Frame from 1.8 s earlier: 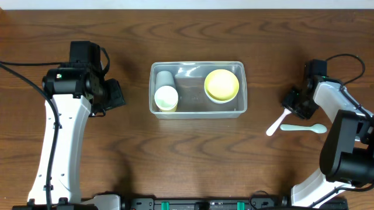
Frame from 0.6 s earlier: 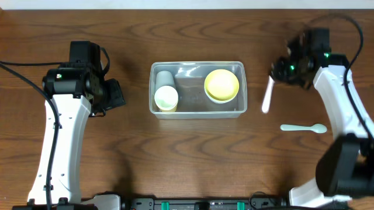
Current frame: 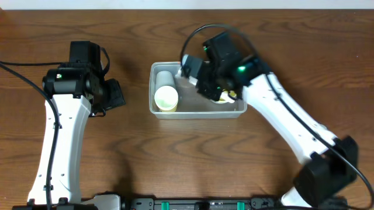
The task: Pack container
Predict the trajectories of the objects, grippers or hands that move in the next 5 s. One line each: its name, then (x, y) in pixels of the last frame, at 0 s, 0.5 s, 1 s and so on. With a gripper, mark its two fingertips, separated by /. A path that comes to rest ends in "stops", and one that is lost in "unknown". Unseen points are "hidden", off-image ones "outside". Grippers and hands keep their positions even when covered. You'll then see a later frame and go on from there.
white plastic fork: (214, 93) (213, 98) (212, 103) stops
mint green plastic spoon: (304, 128) (304, 128) (304, 128) (304, 128) (304, 128) (304, 128) (304, 128) (303, 130) (304, 131) (292, 99) (263, 94)
robot's right gripper: (198, 88)/(200, 82) (196, 104)/(203, 83) (242, 67)/(266, 64) (332, 90)/(346, 119) (325, 118)/(332, 144) (319, 119)/(326, 145) (319, 123)/(324, 139) (320, 127)/(322, 135) (318, 127)/(321, 134) (305, 81)/(313, 85) (216, 74)/(222, 67)

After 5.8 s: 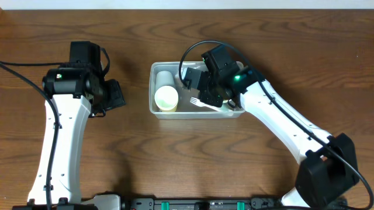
mint green plastic spoon: (212, 102) (204, 111) stops
robot's left gripper: (101, 107)/(119, 100) (102, 101)/(120, 94) (108, 80)/(139, 76) (89, 101)/(125, 95) (82, 151)/(117, 144) (82, 154)/(117, 146) (82, 154)/(117, 146) (82, 154)/(117, 146) (82, 154)/(117, 147) (82, 154)/(117, 147) (82, 153)/(115, 143)
robot's right gripper: (200, 96)/(204, 83) (216, 66)/(242, 48) (260, 49)/(291, 48) (283, 67)/(320, 73) (282, 125)/(315, 133) (280, 146)/(313, 153) (280, 142)/(312, 147) (276, 113)/(311, 113) (270, 117)/(303, 116) stops

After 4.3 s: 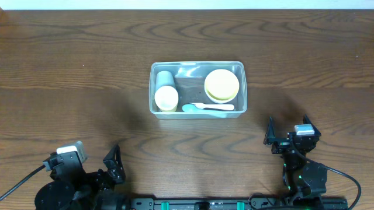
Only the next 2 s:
robot's left gripper: (82, 154)/(117, 147) (82, 155)/(116, 147) (91, 136)/(121, 127) (95, 121)/(124, 116) (97, 121)/(127, 117)

